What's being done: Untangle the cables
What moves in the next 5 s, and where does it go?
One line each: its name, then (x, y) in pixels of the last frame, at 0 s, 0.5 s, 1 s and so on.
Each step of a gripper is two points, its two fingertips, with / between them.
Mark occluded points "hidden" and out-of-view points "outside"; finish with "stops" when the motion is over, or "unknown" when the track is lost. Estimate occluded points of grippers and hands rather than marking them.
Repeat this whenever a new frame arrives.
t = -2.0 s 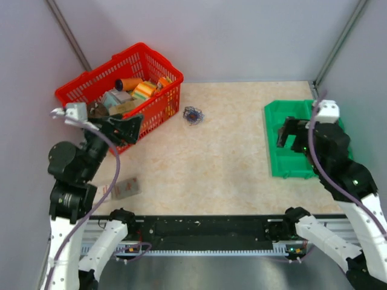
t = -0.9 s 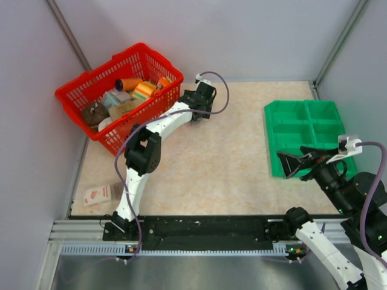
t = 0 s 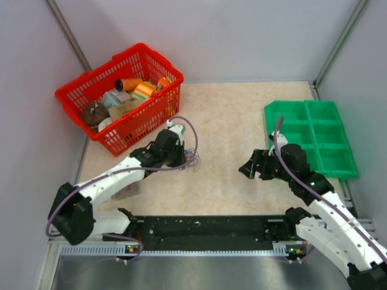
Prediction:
orange cable: (192, 161) (198, 175) (199, 176) (199, 177) (204, 174) (232, 157) (271, 149) (287, 145) (264, 138) (235, 143) (240, 147)
blue cable: (190, 158) (198, 173) (197, 173) (197, 174) (197, 175) (198, 178) (210, 176) (239, 177) (250, 182) (200, 160) (204, 158)
blue cable: (190, 158) (198, 173) (197, 173) (197, 174) (197, 175) (198, 178) (209, 176) (239, 177) (250, 182) (200, 161) (204, 159)
black cable: (188, 161) (192, 177) (192, 178) (191, 179) (190, 180) (189, 180) (185, 179) (185, 178) (190, 176) (193, 179) (193, 179)
robot's left gripper: (185, 161)/(185, 161) (193, 177)/(193, 177) (194, 178)/(194, 178) (193, 180)/(193, 180) (193, 179)/(193, 179) (186, 181)/(186, 181) (182, 180)/(182, 180) (178, 181)/(178, 181) (184, 173)/(190, 173) (182, 173)/(192, 173) (188, 175)/(197, 176)
robot's right gripper: (240, 169)/(254, 168) (204, 187)/(214, 182) (207, 180)/(208, 179) (208, 181)/(212, 179) (210, 181)/(210, 181) (255, 137)/(255, 137) (293, 136)/(293, 136) (339, 132)/(339, 132) (277, 121)/(277, 121) (250, 135)/(250, 135) (259, 139)/(259, 139)

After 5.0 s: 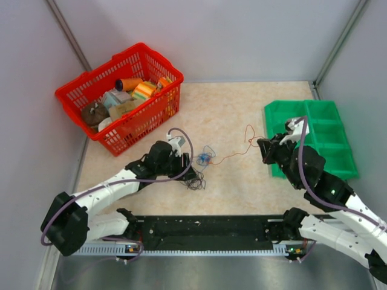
orange cable: (240, 147) (242, 147) (244, 146) (245, 146) (292, 148) (343, 150) (315, 151) (276, 145) (293, 131) (301, 145) (304, 151)
blue cable: (205, 158) (208, 158) (210, 157) (212, 156) (202, 152) (190, 148) (187, 148) stops
blue cable: (204, 159) (206, 159) (209, 159) (211, 157) (201, 157) (190, 157) (187, 158) stops
robot's left gripper: (189, 175)/(197, 175) (200, 160)/(205, 161) (194, 160)/(207, 159) (203, 158)/(209, 157) (192, 153)/(192, 153) (171, 156)/(171, 156) (167, 157)/(180, 155) (173, 154)/(185, 155) (172, 159)/(184, 160) (173, 160)/(185, 162) (174, 161)/(186, 164)
robot's right gripper: (259, 139)/(259, 139) (262, 140)/(262, 140) (264, 140)/(264, 140) (265, 140)/(265, 140) (288, 134)/(288, 134) (359, 133)/(359, 133) (325, 126)/(325, 126) (287, 111)/(287, 111) (327, 90)/(327, 90) (345, 86)/(345, 86) (342, 84)/(342, 84)

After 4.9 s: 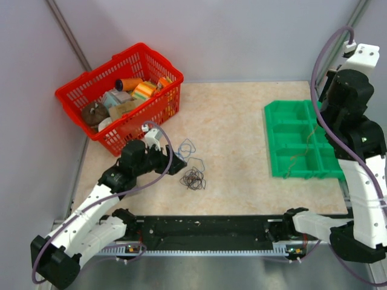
orange cable: (305, 150) (299, 158) (294, 163) (296, 166) stops
blue cable: (186, 149) (186, 149) (186, 149) (186, 149) (186, 149) (184, 150) (181, 154) (181, 153) (181, 152) (193, 140) (199, 135)
blue cable: (187, 159) (187, 159) (187, 159) (187, 159) (187, 159) (186, 159) (183, 159) (183, 159) (183, 158) (197, 152) (200, 146)
robot's left gripper: (174, 161)/(186, 163) (176, 163)/(187, 165) (178, 163)/(189, 165) (178, 166)/(189, 169) (177, 167)/(188, 168) (176, 176)/(185, 176) (170, 173)/(177, 172) (157, 174)/(166, 171) (159, 174)/(167, 171) (160, 171)/(170, 167) (176, 158)/(186, 159)
robot's right gripper: (342, 83)/(342, 83) (334, 112)/(334, 112) (302, 158)/(302, 158) (299, 164)/(300, 165) (277, 149)/(298, 157) (212, 171)/(221, 168) (186, 150)/(199, 146) (184, 146)/(194, 142) (190, 139)/(191, 138) (202, 139)/(202, 139) (206, 117)/(206, 117)

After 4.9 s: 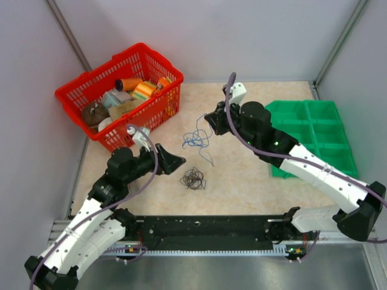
blue cable: (199, 134) (201, 138) (205, 137) (219, 134) (246, 130) (252, 130) (251, 132) (269, 122) (280, 120) (292, 117) (295, 128)
blue cable: (200, 145) (199, 151) (196, 148) (203, 147) (190, 150) (153, 153) (128, 157) (119, 155) (120, 162) (120, 169) (131, 170)
robot's left gripper: (173, 158)/(185, 159) (190, 159)/(196, 162) (197, 165)/(205, 165) (205, 160)/(205, 160) (158, 163)/(158, 163) (106, 156)/(106, 156) (83, 158)/(83, 158) (65, 162)/(65, 162) (90, 154)/(90, 154) (106, 146)/(106, 146) (111, 146)/(111, 146)
robot's right gripper: (206, 116)/(206, 116) (207, 119)/(207, 119) (209, 118)/(209, 118) (215, 119)/(215, 119) (291, 106)/(291, 106) (286, 114)/(286, 114) (289, 113)/(289, 113) (293, 109)/(293, 109) (289, 104)/(289, 104) (309, 105)/(309, 105) (310, 127)/(310, 127)

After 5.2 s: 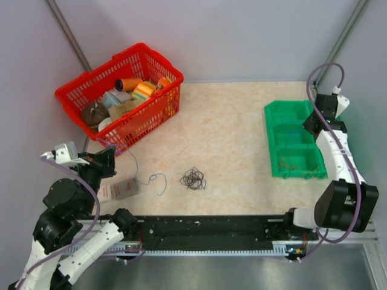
blue cable: (295, 133) (292, 135) (289, 136) stops
blue cable: (138, 171) (141, 172) (143, 171) (147, 168) (168, 171) (168, 174) (171, 176) (176, 167) (256, 110) (279, 133) (285, 139)
robot's left gripper: (113, 146)/(113, 146) (121, 146)/(121, 146) (129, 147)/(129, 147) (144, 149)/(144, 149) (156, 149)/(156, 149) (160, 152)/(160, 152) (161, 152)/(161, 152) (139, 154)/(148, 149) (130, 154)/(141, 150) (136, 153)/(148, 149) (142, 154)/(154, 151)
robot's right gripper: (311, 127)/(311, 127) (308, 133)/(308, 133) (300, 137)/(300, 137) (272, 126)/(289, 132) (189, 171)/(196, 159) (156, 164)/(168, 148) (160, 158)/(163, 155) (170, 147)/(170, 147) (284, 91)/(284, 91) (308, 120)/(308, 120) (292, 141)/(292, 141)

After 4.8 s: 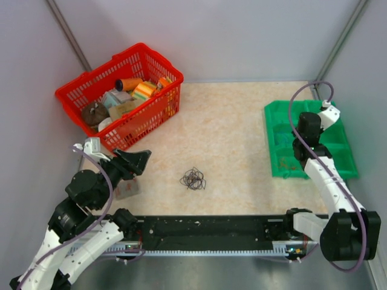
black cable: (193, 179) (193, 179) (193, 179) (193, 179) (193, 179) (193, 179) (194, 179) (198, 178) (204, 176) (197, 169) (192, 164)
robot's left gripper: (137, 154)/(149, 150) (166, 158)/(179, 157) (183, 168)/(197, 168) (186, 183)/(194, 182) (187, 182)/(195, 180) (187, 181)/(197, 179) (186, 180)/(199, 178) (190, 178)/(193, 178) (188, 178)/(188, 178) (157, 161)/(157, 161) (143, 161)/(143, 161)
robot's right gripper: (304, 128)/(304, 128) (293, 134)/(294, 135) (272, 125)/(285, 130) (203, 182)/(208, 179) (204, 184)/(208, 182) (201, 177)/(203, 176) (204, 175)/(204, 175) (218, 172)/(218, 172) (240, 159)/(240, 159) (277, 153)/(277, 153) (294, 153)/(294, 153)

